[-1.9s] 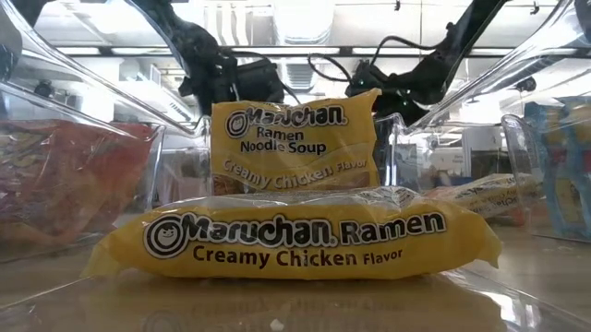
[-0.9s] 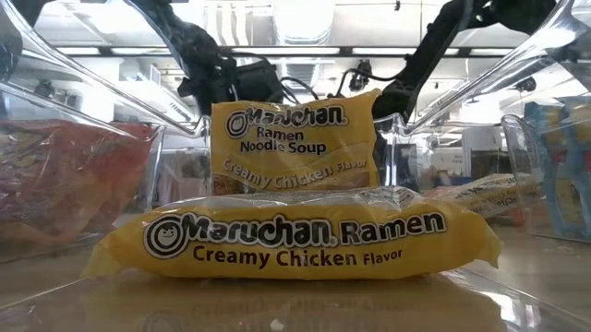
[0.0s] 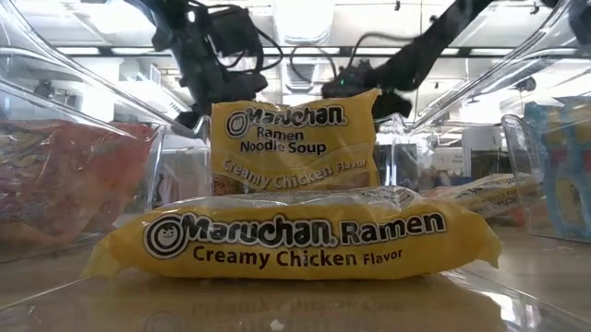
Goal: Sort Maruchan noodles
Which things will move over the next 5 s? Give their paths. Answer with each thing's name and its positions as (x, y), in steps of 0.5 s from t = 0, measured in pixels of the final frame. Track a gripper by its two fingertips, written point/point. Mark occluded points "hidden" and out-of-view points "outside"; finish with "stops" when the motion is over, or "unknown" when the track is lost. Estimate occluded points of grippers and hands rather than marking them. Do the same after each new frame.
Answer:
yellow Maruchan ramen packet: hidden (356, 109) (364, 48) (351, 38) (331, 13) (328, 14) (332, 12) (331, 10) (330, 7) (318, 11) (291, 80)
robot's left gripper: (234, 160)/(248, 153) (280, 91)/(288, 70) (313, 45)/(320, 19) (319, 24)/outside (322, 19)/outside (322, 20)/outside (325, 17)/(327, 0) (314, 20)/(314, 0) outside (284, 13)/outside (264, 93)/(270, 66)
robot's right gripper: (311, 155)/(315, 166) (356, 102)/(356, 114) (378, 39)/(369, 55) (363, 27)/(356, 44) outside/(336, 15) outside/(332, 14) outside/(344, 17) outside/(404, 14) (422, 8)/(417, 38) (423, 22)/(419, 49) (423, 21)/(419, 50)

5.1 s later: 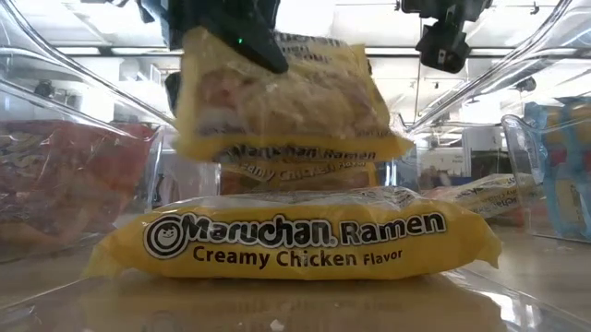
yellow Maruchan ramen packet: (286, 97) (279, 140) stops
yellow Maruchan ramen packet: (294, 235) (290, 233) (282, 233) (277, 233) stops
clear plastic bin: (295, 198) (292, 197) (284, 197) (279, 196) stops
robot's left gripper: (271, 101)/(278, 76) (266, 141)/(272, 124) (267, 139)/(279, 108) (243, 77)/(256, 51) (248, 81)/(265, 70) (237, 85)/(252, 78) (249, 83)/(259, 77) (294, 97)/(302, 82) (298, 102)/(309, 85) (314, 119)/(329, 94) (315, 119)/(332, 92)
robot's right gripper: (423, 21)/(419, 50) (423, 21)/(419, 50) (423, 21)/(419, 50) (423, 21)/(419, 49) (423, 21)/(419, 49) (423, 21)/(419, 50) (423, 21)/(419, 50) (423, 21)/(419, 49) (414, 29)/(412, 55) (400, 32)/(401, 60) (404, 27)/(404, 57)

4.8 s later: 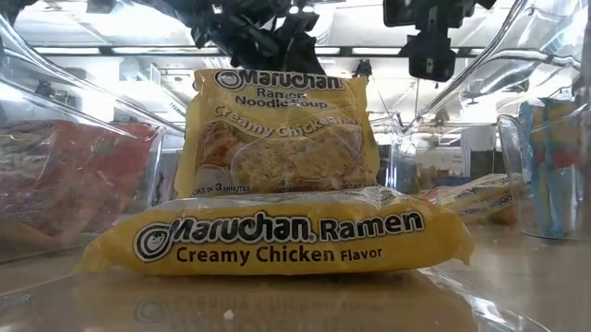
robot's left gripper: (315, 119)/(331, 93) (311, 139)/(331, 116) (331, 192)/(355, 173) (324, 201)/(349, 183) (331, 198)/(355, 180) (333, 207)/(358, 188) (345, 207)/(369, 187) (358, 210)/(380, 188) (366, 202)/(375, 192) (370, 196)/(372, 194) (373, 194)/(373, 194)
robot's right gripper: (401, 25)/(402, 55) (403, 54)/(404, 77) (396, 141)/(400, 152) (396, 184)/(401, 192) (401, 199)/(406, 205) (404, 202)/(409, 208) (407, 203)/(411, 209) (406, 198)/(410, 204) (406, 187)/(409, 194) (404, 161)/(406, 169) (410, 163)/(412, 178)

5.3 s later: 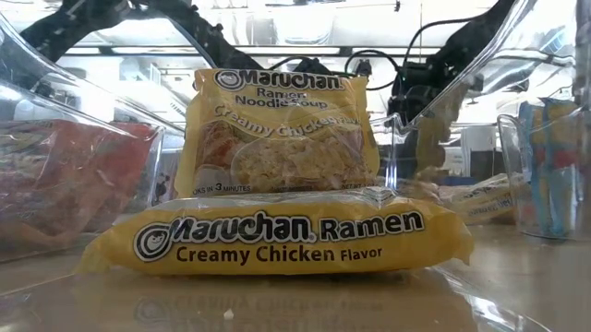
blue and yellow snack bag: (410, 194) (409, 193) (414, 189) (416, 188) (416, 187) (413, 158) (408, 109) (457, 42) (544, 69) (565, 101) (568, 129)
robot's left gripper: (373, 195)/(373, 195) (373, 195)/(373, 195) (379, 186)/(379, 186) (379, 187)/(379, 187) (374, 188)/(382, 181) (356, 173)/(367, 163) (320, 182)/(333, 172) (310, 193)/(323, 184) (310, 194)/(322, 185) (311, 193)/(325, 182) (311, 192)/(325, 182)
robot's right gripper: (403, 159)/(405, 174) (409, 169)/(408, 188) (411, 174)/(409, 196) (410, 172)/(409, 189) (410, 175)/(409, 186) (409, 177)/(410, 186) (406, 98)/(405, 110) (481, 8)/(476, 32) outside outside outside

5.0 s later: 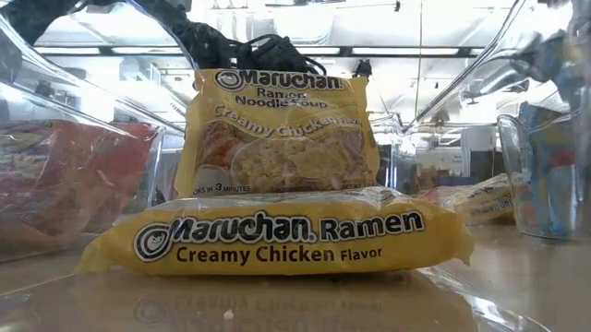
yellow Maruchan ramen packet: (487, 200) (487, 200) (487, 200) (487, 200) (487, 200) (487, 200) (483, 205) (478, 203) (472, 199) (465, 196) (449, 194)
blue and yellow snack bag: (568, 129) (561, 151) (560, 169) stops
robot's left gripper: (311, 192)/(325, 182) (311, 192)/(325, 182) (310, 193)/(324, 183) (326, 181)/(340, 168) (358, 145)/(371, 127) (410, 146)/(423, 125) (413, 163)/(426, 144) (408, 183)/(422, 165) (412, 189)/(426, 172) (400, 222)/(416, 208) (387, 229)/(403, 217)
robot's right gripper: outside outside outside (565, 64)/(543, 74) (536, 142)/(537, 147) (516, 166)/(523, 171) (474, 186)/(481, 190) (444, 173)/(451, 180) (427, 150)/(434, 158) (445, 159)/(453, 165) (459, 158)/(467, 167)

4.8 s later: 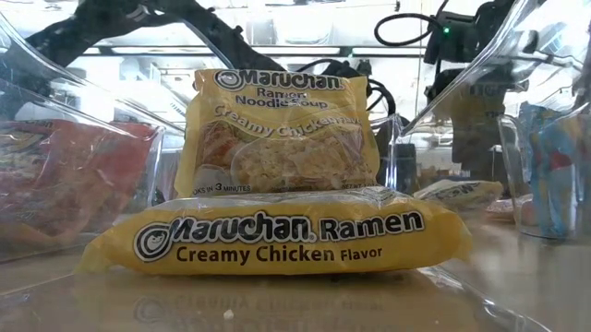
yellow Maruchan ramen packet: (458, 195) (436, 194) (430, 193) (428, 192) (428, 192) (423, 189) (422, 186) (423, 184) (428, 180) (421, 160) (396, 118)
robot's left gripper: (394, 224)/(410, 211) (365, 243)/(382, 235) (364, 244)/(379, 237) (360, 246)/(375, 240) (359, 246)/(374, 241) (358, 247)/(373, 241) (361, 241)/(375, 235) (357, 218)/(369, 212) (363, 162)/(372, 155) (343, 133)/(352, 125) (346, 101)/(352, 91)
robot's right gripper: (457, 162)/(465, 168) (459, 159)/(467, 167) (451, 166)/(458, 169) (442, 170)/(455, 180) (415, 169)/(431, 183) (399, 185)/(416, 202) (398, 179)/(410, 195) (407, 183)/(413, 192) (419, 169)/(421, 177) (423, 155)/(421, 162) (390, 113)/(387, 118)

